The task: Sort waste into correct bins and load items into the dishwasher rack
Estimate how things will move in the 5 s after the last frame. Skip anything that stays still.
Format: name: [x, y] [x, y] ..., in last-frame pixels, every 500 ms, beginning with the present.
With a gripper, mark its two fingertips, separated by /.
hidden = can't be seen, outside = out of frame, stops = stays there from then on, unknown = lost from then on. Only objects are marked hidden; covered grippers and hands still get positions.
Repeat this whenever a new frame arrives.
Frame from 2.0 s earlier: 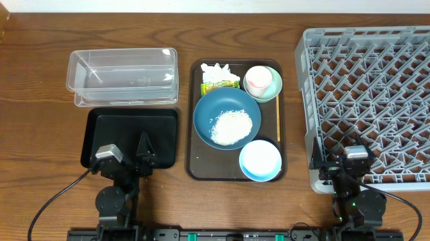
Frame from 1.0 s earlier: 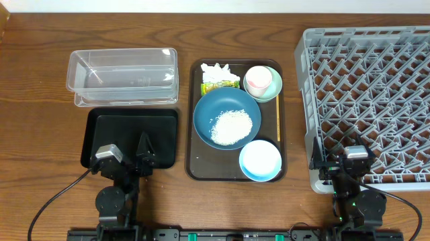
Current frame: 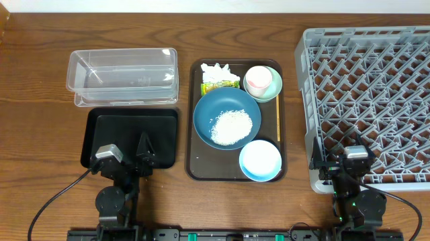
left gripper: [107, 136]/[144, 133] [107, 136]/[144, 133] [107, 136]/[144, 133] [135, 141]/[162, 143] [180, 149]/[191, 160] [180, 147]/[184, 153] [207, 136]/[209, 146] [261, 126]/[254, 146] [264, 119]/[261, 135] [254, 121]/[263, 132] [252, 123]/[262, 131]

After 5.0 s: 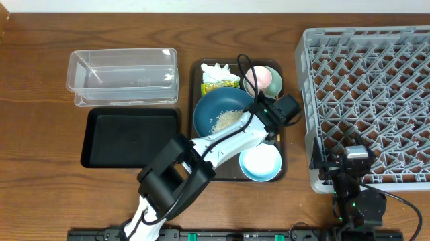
dark blue plate: [227, 118] [226, 118] [224, 121] [221, 117] [208, 117] [191, 118] [175, 119] [161, 119] [149, 118] [138, 119] [131, 126]
white rice: [231, 127] [230, 127] [230, 128] [222, 125] [203, 125] [184, 128] [166, 130] [158, 134] [154, 138] [150, 142] [148, 141]
left gripper: [252, 123]/[262, 131] [254, 125]/[259, 129] [253, 128]/[258, 132] [251, 123]/[255, 127] [235, 116]/[239, 121] [212, 107]/[216, 111] [190, 97]/[193, 102] [167, 95]/[169, 100] [145, 96]/[146, 99] [124, 97]/[125, 100] [114, 102]/[115, 106]

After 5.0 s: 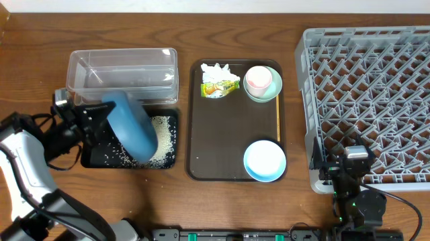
dark blue plate: [131, 126] [124, 123] [128, 127] [155, 127] [169, 122] [210, 114] [220, 121] [221, 123] [219, 127] [218, 129] [217, 131]
left gripper: [114, 102]/[115, 106] [114, 105]/[115, 108] [115, 106]/[116, 109] [154, 119]/[155, 123] [187, 117]/[189, 122] [239, 122]/[239, 128] [246, 129]/[249, 134] [247, 132]/[250, 137] [245, 134]/[249, 139] [241, 130]/[253, 138] [236, 108]/[249, 120]

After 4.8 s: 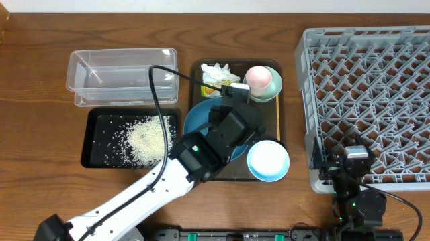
yellow-green snack wrapper: [220, 88] [220, 88] [220, 88] [220, 88] [220, 88] [220, 88] [220, 88] [218, 86] hidden hidden [131, 75]
left gripper: [239, 121]/[255, 130] [232, 87]/[239, 106] [231, 62]/[231, 87] [232, 63]/[231, 86] [227, 77]/[224, 98] [225, 79]/[220, 96] [223, 84]/[220, 93] [221, 82]/[220, 86] [214, 66]/[213, 70] [159, 57]/[158, 61] [140, 62]/[140, 66]

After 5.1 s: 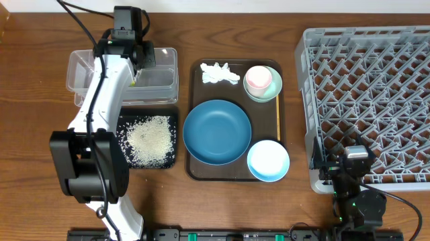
yellow-green snack wrapper: [131, 75] [135, 76] [130, 78] [125, 84] [126, 88] hidden [126, 88] [126, 88] [126, 88] [126, 88] hidden
crumpled white napkin: [219, 73] [219, 73] [219, 73] [219, 73] [219, 73] [219, 73] [219, 73] [220, 73] [223, 72] [222, 48] [173, 42]
left gripper: [139, 64]/[138, 68] [140, 64]/[137, 68] [130, 66]/[127, 69] [125, 62]/[117, 72] [151, 34]/[139, 58] [218, 46]/[214, 67] [224, 66]/[220, 85] [223, 67]/[220, 83] [223, 70]/[221, 76] [219, 50]/[217, 54] [171, 46]/[170, 50]

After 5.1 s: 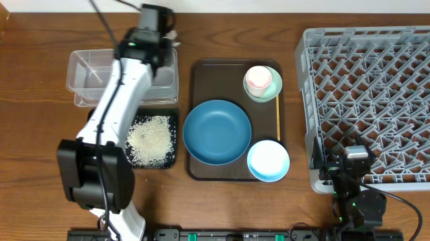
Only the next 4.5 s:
crumpled white napkin: [161, 42] [138, 57] [134, 74] [138, 80] stops
left gripper: [159, 47]/[158, 51] [140, 59]/[139, 63] [135, 60]/[135, 74] [127, 54]/[133, 76] [92, 71]/[106, 90] [73, 83]/[91, 100] stops
right gripper: [316, 137]/[358, 136] [316, 137]/[358, 136] [316, 137]/[358, 136] [316, 137]/[358, 136] [316, 137]/[358, 136] [310, 140]/[350, 134] [298, 153]/[324, 134] [278, 169]/[283, 145] [244, 170]/[241, 149] [210, 171]/[199, 152]

